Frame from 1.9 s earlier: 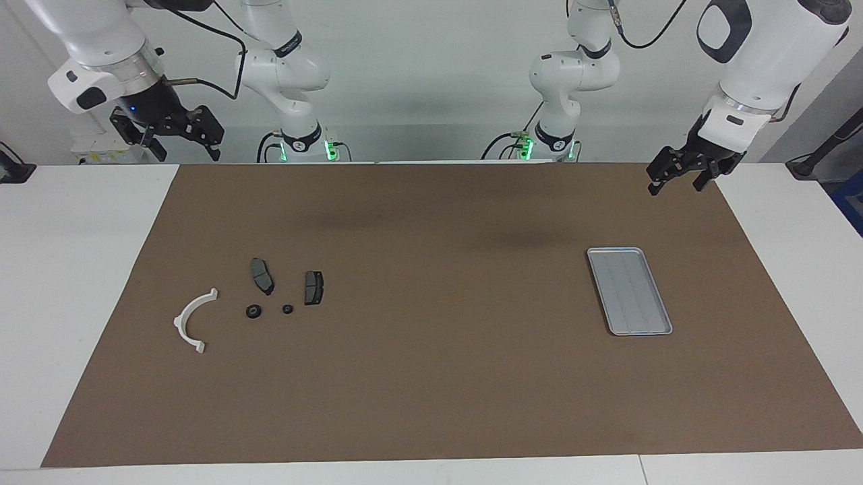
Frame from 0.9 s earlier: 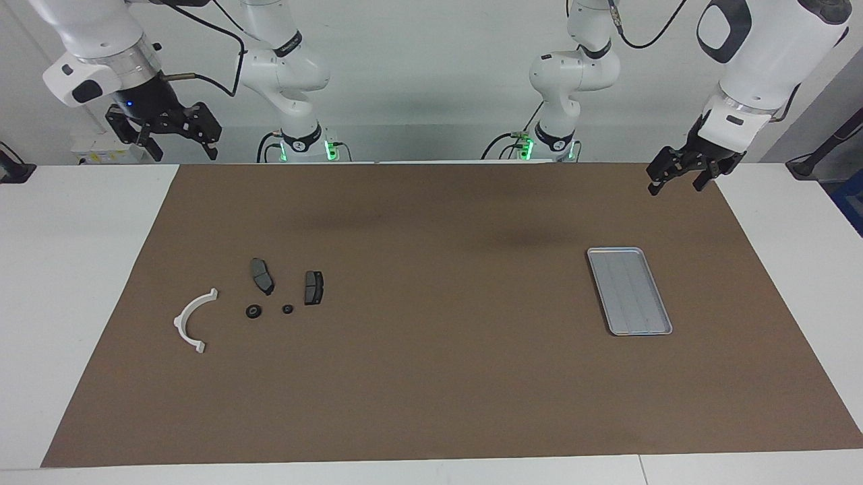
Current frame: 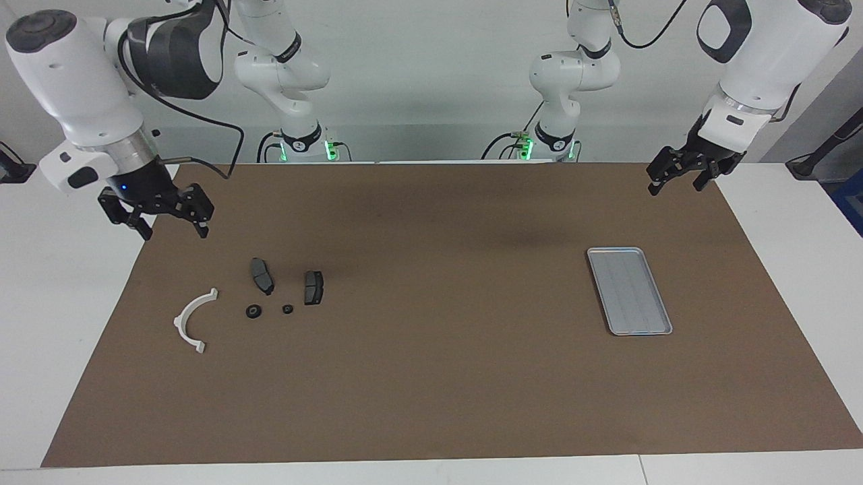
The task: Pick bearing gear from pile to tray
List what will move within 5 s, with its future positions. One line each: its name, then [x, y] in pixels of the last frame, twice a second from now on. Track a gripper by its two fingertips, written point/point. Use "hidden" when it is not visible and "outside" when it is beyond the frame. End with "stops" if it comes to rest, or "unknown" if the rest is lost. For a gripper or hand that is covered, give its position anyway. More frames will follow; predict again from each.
larger black bearing gear: [254, 311] [254, 311] [254, 311] [254, 311] [254, 311] [254, 311] [254, 311] [254, 311] [259, 299] [294, 269] [361, 237]
robot's right gripper: [150, 235]/[202, 233] [182, 295]/[231, 291] [205, 315]/[249, 311] [222, 316]/[261, 313] [228, 316]/[266, 313] [236, 312]/[272, 308] [243, 314]/[272, 311] [251, 314]/[265, 313] [247, 308]/[262, 306] [268, 269]/[285, 267] [374, 235]/[391, 232]

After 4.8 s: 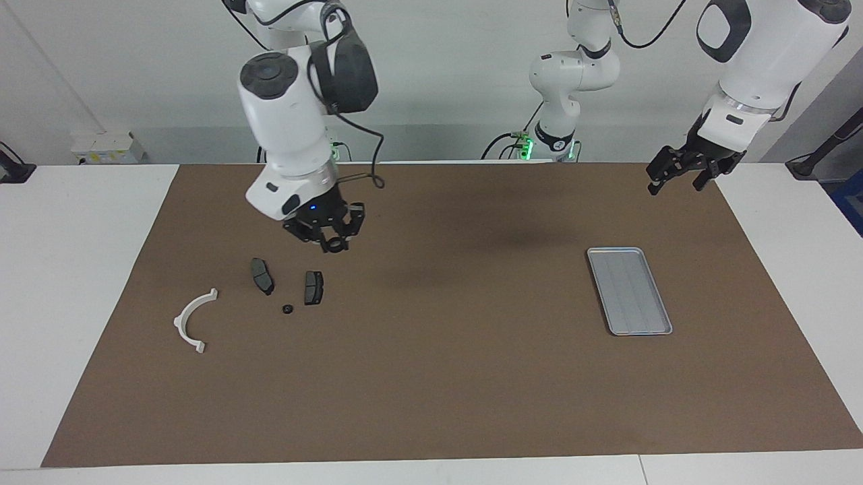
larger black bearing gear: [334, 245] [404, 223] [460, 230] [467, 252] [465, 270] [457, 277] stops
robot's left gripper: [656, 191]/[697, 187] [657, 191]/[697, 186] [657, 191]/[696, 185] [649, 195]/[685, 186] [647, 193]/[683, 184] [647, 193]/[683, 184] [648, 193]/[683, 184] [631, 200]/[665, 189] [566, 237]/[596, 221] [487, 267]/[516, 250] [458, 288]/[485, 272]
robot's right gripper: [327, 249]/[344, 247] [430, 219]/[445, 215] [455, 243]/[470, 239] [458, 263]/[472, 259] [463, 275]/[476, 271] [451, 282]/[464, 279] [447, 283]/[465, 279] [441, 278]/[475, 270] [381, 254]/[424, 245] [227, 247]/[276, 241] [171, 250]/[216, 246]

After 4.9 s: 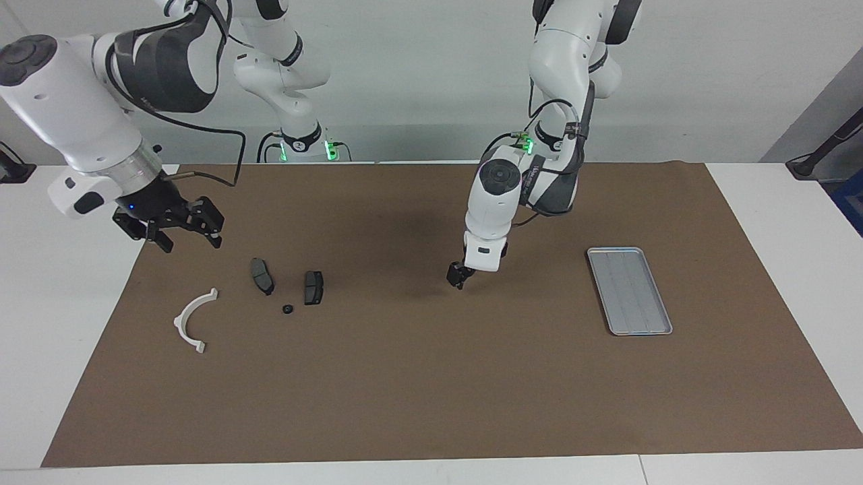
larger black bearing gear: [456, 279] [456, 279] [456, 279] [456, 279] [456, 278] [459, 276] [470, 276] [533, 268] [604, 263] [610, 263] [613, 264]
robot's left gripper: [459, 287]/[487, 270] [448, 285]/[471, 272] [443, 285]/[466, 273] [445, 285]/[465, 274] [448, 285]/[461, 278] [450, 283]/[461, 277] [475, 283]/[485, 276] [546, 264]/[557, 258] [609, 263]/[621, 259] [606, 267]/[618, 264] [615, 270]/[627, 267]
robot's right gripper: [172, 247]/[218, 243] [205, 263]/[245, 260] [240, 285]/[276, 282] [257, 305]/[293, 301] [274, 314]/[303, 310] [279, 309]/[307, 305] [276, 306]/[303, 302] [279, 305]/[299, 302] [279, 305]/[300, 302] [277, 307]/[297, 303] [283, 306]/[291, 305]

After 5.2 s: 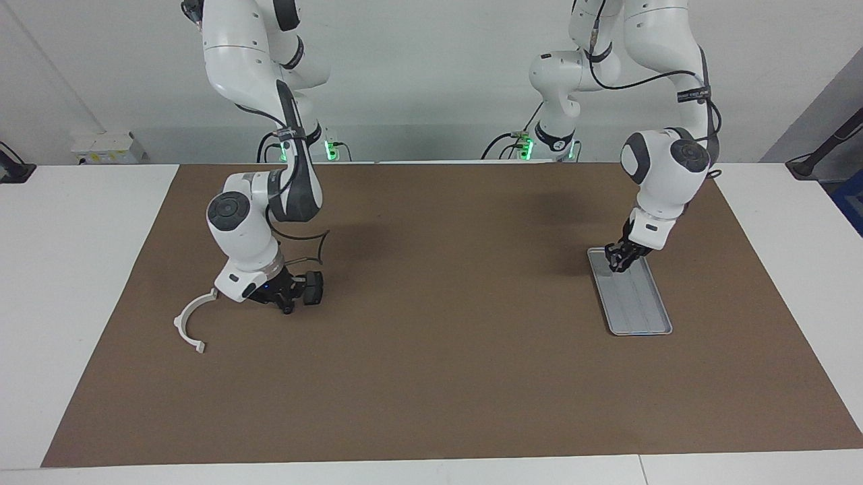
smaller black bearing gear: [287, 309] [291, 306] [333, 282] [367, 263] [416, 245] [453, 257] [462, 268] [460, 276] stops
robot's left gripper: [612, 270]/[623, 267] [609, 270]/[620, 266] [609, 272]/[620, 269] [606, 273]/[623, 268] [609, 273]/[634, 265] [608, 273]/[632, 263] [604, 273]/[628, 263] [609, 265]/[635, 254] [597, 265]/[622, 253] [566, 272]/[589, 259] [535, 280]/[558, 266]
robot's right gripper: [283, 306]/[291, 305] [285, 303]/[293, 302] [333, 275]/[342, 274] [394, 248]/[403, 246] [440, 238]/[448, 236] [449, 255]/[458, 253] [458, 269]/[466, 267] [454, 276]/[461, 274] [451, 277]/[468, 273] [446, 276]/[474, 270] [415, 272]/[445, 267]

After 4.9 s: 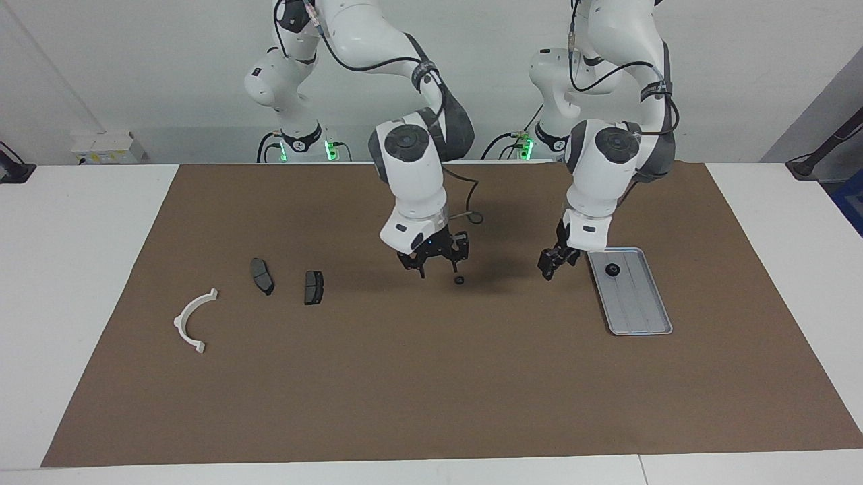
smaller black bearing gear: [458, 280] [458, 280] [458, 280] [458, 280] [458, 280] [458, 280] [472, 282] [507, 287] [581, 292] [629, 296] [633, 299]
robot's left gripper: [549, 278]/[571, 265] [484, 286]/[507, 272] [455, 292]/[477, 280] [448, 288]/[467, 278] [448, 287]/[466, 277] [451, 286]/[462, 279] [457, 284]/[465, 280] [515, 291]/[522, 286] [599, 296]/[607, 291] [626, 301]/[634, 298] [634, 302]/[641, 298]
robot's right gripper: [427, 277]/[456, 271] [354, 249]/[388, 244] [243, 215]/[282, 211] [181, 196]/[225, 193] [177, 188]/[227, 186] [170, 175]/[220, 173] [169, 174]/[219, 173] [169, 174]/[219, 173] [168, 174]/[218, 173] stops

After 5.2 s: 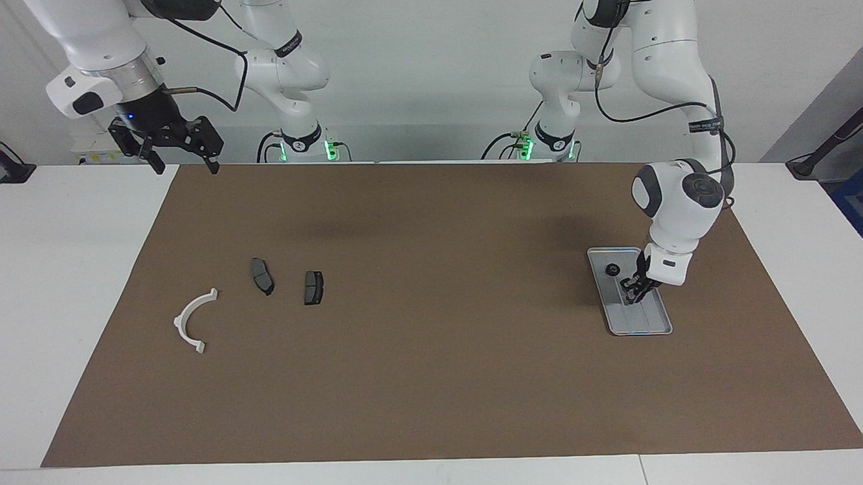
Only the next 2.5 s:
robot's left gripper: [630, 302]/[638, 299] [623, 304]/[647, 293] [640, 275]/[670, 261] [654, 209]/[689, 197] [656, 195]/[693, 186] [660, 213]/[698, 205]

